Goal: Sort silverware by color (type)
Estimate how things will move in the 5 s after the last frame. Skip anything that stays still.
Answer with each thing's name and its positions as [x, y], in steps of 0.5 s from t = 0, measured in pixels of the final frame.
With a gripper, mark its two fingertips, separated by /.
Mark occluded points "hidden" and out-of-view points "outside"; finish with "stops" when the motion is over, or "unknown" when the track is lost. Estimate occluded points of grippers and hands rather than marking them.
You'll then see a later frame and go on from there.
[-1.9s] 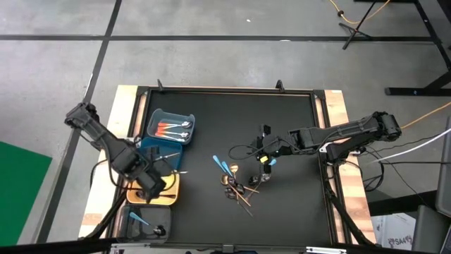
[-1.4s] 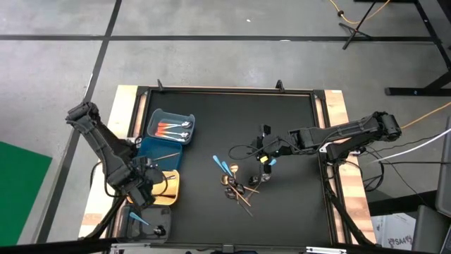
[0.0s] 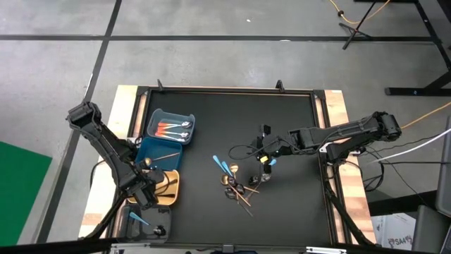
blue-handled spoon: [262, 172] [262, 172] [262, 172] [262, 172] [262, 172] [262, 172] [261, 171] [260, 169] [255, 165] [241, 160] [230, 159]
left gripper: [156, 187]/[157, 190] [157, 184]/[160, 192] [162, 180]/[165, 189] [173, 177]/[177, 185] [189, 170]/[192, 175] [194, 164]/[196, 169] [194, 164]/[196, 169] [194, 164]/[196, 169] [194, 162]/[197, 167] [198, 156]/[201, 161] [206, 155]/[208, 160]
right gripper: [261, 173]/[269, 175] [261, 173]/[269, 175] [259, 173]/[268, 177] [258, 172]/[267, 177] [258, 171]/[266, 176] [259, 172]/[263, 176] [258, 172]/[261, 175] [257, 171]/[259, 173] [251, 167]/[253, 169] [238, 163]/[240, 164] [226, 164]/[228, 165]

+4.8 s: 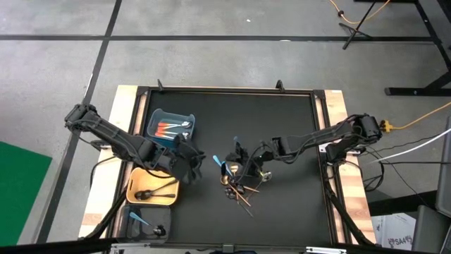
blue-handled spoon: [230, 156] [231, 163] [230, 165] [222, 155] [215, 143] [213, 141] [211, 138] [210, 138] [208, 137] [205, 143] [190, 169]
left gripper: [203, 152]/[206, 157] [211, 159]/[212, 165] [215, 162]/[215, 168] [215, 155]/[215, 161] [211, 145]/[213, 152] [213, 139]/[215, 145] [214, 134]/[216, 140] [214, 134]/[215, 137] [213, 132]/[214, 135] [210, 138]/[211, 140] [196, 166]/[197, 168]
right gripper: [227, 160]/[229, 161] [225, 170]/[227, 171] [221, 174]/[223, 176] [214, 159]/[215, 161] [209, 143]/[209, 145] [211, 138]/[211, 140] [211, 133]/[211, 135] [213, 131]/[212, 134] [215, 129]/[213, 135] [222, 134]/[220, 142] [233, 143]/[234, 151]

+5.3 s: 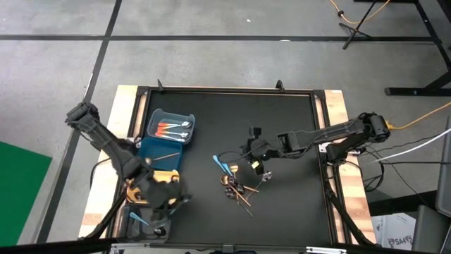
blue-handled spoon: [173, 200] [164, 207] [154, 214] [148, 218] [148, 219] [148, 219] hidden [148, 219] stops
left gripper: [179, 199]/[179, 201] [170, 206]/[170, 208] [160, 214]/[160, 216] [154, 218]/[154, 221] [154, 218]/[154, 222] [154, 216]/[154, 224] [166, 210]/[166, 219] [197, 183]/[198, 191] [209, 170]/[211, 178] [214, 163]/[216, 170] [214, 162]/[216, 169]
right gripper: [241, 147]/[244, 155] [241, 147]/[244, 155] [241, 147]/[244, 155] [241, 148]/[244, 155] [241, 150]/[244, 157] [250, 167]/[257, 174] [256, 174]/[264, 180] [256, 180]/[264, 185] stops

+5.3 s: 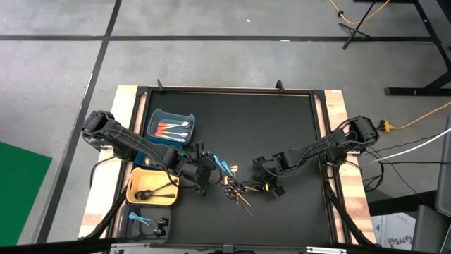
shiny dark metal spoon: [258, 184] [255, 179] [252, 173] [245, 166] [237, 158] [233, 154] [231, 153] [228, 152] stops
left gripper: [214, 162]/[216, 169] [214, 162]/[216, 169] [214, 162]/[216, 169] [219, 160]/[220, 168] [223, 159]/[225, 167] [226, 158]/[227, 166] [223, 159]/[227, 166] [224, 155]/[227, 161] [224, 156]/[227, 160] [225, 156]/[226, 158] [225, 153]/[227, 155]
right gripper: [258, 183]/[260, 184] [254, 178]/[256, 179] [252, 172]/[254, 174] [243, 166]/[245, 168] [235, 160]/[237, 162] [231, 156]/[232, 158] [229, 155]/[230, 157] [226, 152]/[227, 154] [227, 151]/[228, 154] [227, 151]/[229, 154] [230, 149]/[233, 156]

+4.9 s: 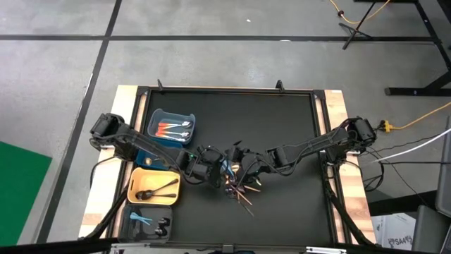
shiny dark metal spoon: [228, 152] [227, 144] [234, 139] [239, 140] [240, 148] [238, 150] [236, 151] [235, 151] [236, 149] [219, 152] [188, 162]
left gripper: [225, 155]/[227, 157] [225, 146]/[226, 148] [231, 143]/[232, 145] [237, 143]/[238, 145] [239, 147]/[241, 149] [239, 147]/[241, 150] [239, 148]/[240, 151] [234, 149]/[237, 156] [225, 158]/[226, 165] [203, 164]/[203, 170] [195, 160]/[195, 167]
right gripper: [228, 149]/[230, 156] [240, 147]/[244, 155] [254, 137]/[259, 137] [256, 135]/[259, 136] [245, 143]/[244, 150] [241, 145]/[240, 150] [236, 147]/[236, 150] [234, 148]/[234, 150] [233, 147]/[233, 149] [217, 151]/[217, 153] [186, 158]/[186, 160]

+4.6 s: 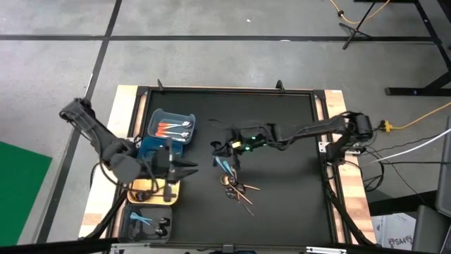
shiny dark metal spoon: [215, 153] [182, 164] [178, 168] [173, 172] [172, 174] [171, 174] [171, 174] [171, 174] [170, 174] [169, 175] [167, 177]
left gripper: [198, 164]/[198, 171] [194, 159]/[194, 166] [193, 160]/[193, 167] [193, 161]/[193, 168] [192, 161]/[192, 169] [190, 162]/[190, 169] [184, 164]/[185, 171] [177, 167]/[179, 174] [171, 169]/[175, 175] [168, 171]/[172, 176] [167, 174]/[169, 176]
right gripper: [213, 152]/[213, 155] [179, 159]/[180, 162] [175, 164]/[176, 166] [171, 169]/[172, 171] [170, 171]/[170, 173] [169, 171]/[170, 174] [169, 171]/[170, 174] [169, 171]/[170, 173] [169, 170]/[169, 172] [168, 169]/[170, 173] [168, 169]/[171, 176]

